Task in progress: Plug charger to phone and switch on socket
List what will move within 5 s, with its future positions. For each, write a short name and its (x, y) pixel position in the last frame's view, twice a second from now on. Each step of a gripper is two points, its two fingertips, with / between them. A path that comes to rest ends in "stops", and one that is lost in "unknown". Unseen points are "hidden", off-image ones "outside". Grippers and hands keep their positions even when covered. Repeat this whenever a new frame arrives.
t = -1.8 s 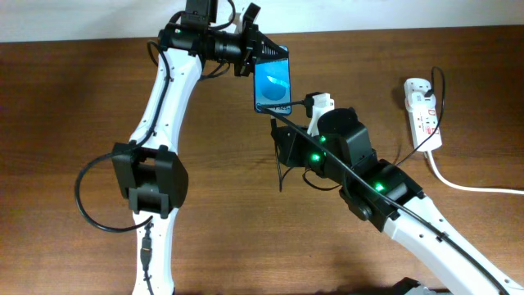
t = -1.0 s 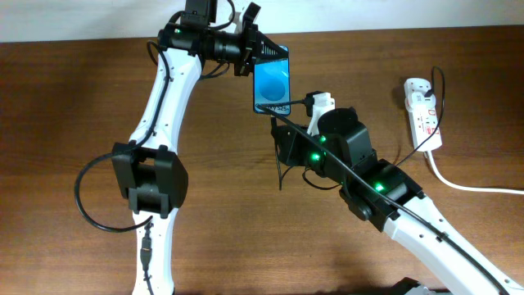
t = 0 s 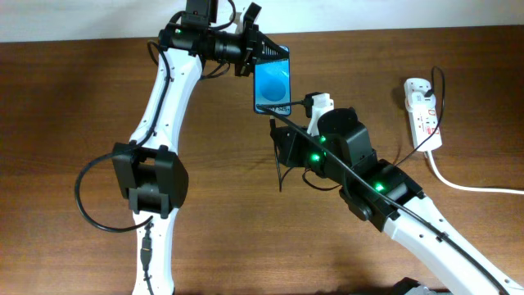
blue-screen smartphone: (272, 80) (272, 80) (272, 80) (271, 80) (271, 79) (270, 79) (270, 80) (268, 88) (262, 106) (256, 123) (250, 129)
black charger cable: (360, 166) (360, 166) (360, 166) (360, 166) (360, 166) (360, 166) (358, 166) (353, 167) (347, 169) (344, 170) (343, 169)
robot's left gripper: (286, 56)/(287, 54) (286, 56)/(287, 55) (286, 56)/(287, 55) (286, 56)/(287, 55) (285, 56)/(286, 55) (285, 56)/(286, 54) (285, 57)/(286, 55) (287, 57)/(287, 56) (280, 82)/(281, 82) (269, 106)/(270, 106) (256, 106)/(258, 106)
robot's right gripper: (275, 132)/(275, 132) (274, 131)/(275, 132) (277, 130)/(277, 130) (275, 129)/(275, 129) (272, 127)/(272, 127) (274, 125)/(274, 125) (274, 123)/(280, 123) (324, 115)/(339, 118) (332, 133)/(349, 136) (330, 137)/(347, 140) (330, 137)/(347, 140)

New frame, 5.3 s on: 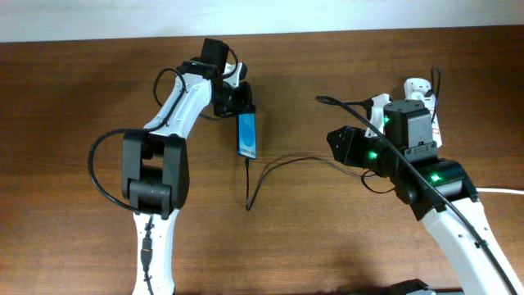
blue-screen smartphone: (246, 132) (243, 136) (243, 138) (239, 139) (235, 140) stops
robot's left gripper: (252, 110)/(254, 110) (243, 117)/(248, 115) (239, 120)/(246, 118) (231, 121)/(242, 119) (224, 124)/(239, 121) (215, 122)/(235, 118) (166, 54)/(193, 50) (146, 66)/(194, 61) (146, 71)/(194, 66) stops
robot's right gripper: (330, 137)/(347, 140) (330, 137)/(347, 140) (330, 137)/(347, 140) (330, 137)/(347, 140) (330, 138)/(347, 141) (330, 137)/(347, 141) (371, 132)/(395, 139) (484, 134)/(510, 162) (485, 112)/(508, 136) (453, 114)/(477, 131) (441, 112)/(466, 130)

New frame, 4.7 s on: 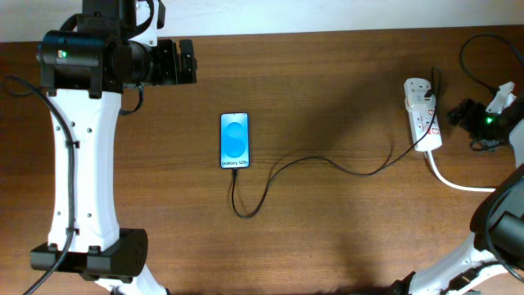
robot's right gripper: (446, 115)/(470, 132) (441, 115)/(465, 133) (432, 114)/(455, 131) (432, 111)/(455, 128) (433, 110)/(456, 128) (431, 111)/(454, 128) (429, 113)/(451, 131) (434, 115)/(456, 135) (477, 78)/(506, 99) (417, 113)/(470, 105) (407, 145)/(460, 134)

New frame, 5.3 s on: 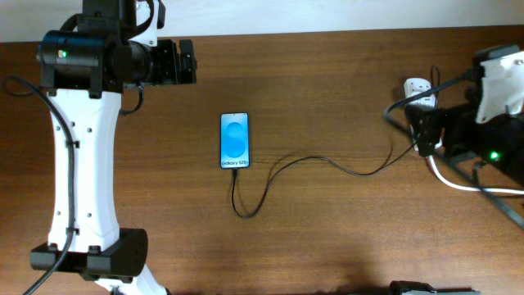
robot's left gripper: (146, 71)/(194, 66) (146, 72)/(194, 66) (146, 72)/(194, 66) (146, 72)/(194, 67) (146, 72)/(194, 67) (138, 65)/(188, 62) (146, 159)/(191, 161) (148, 180)/(193, 188) stops
robot's right gripper: (405, 107)/(462, 90) (360, 157)/(409, 137) (348, 184)/(390, 167) (346, 189)/(387, 172) stops

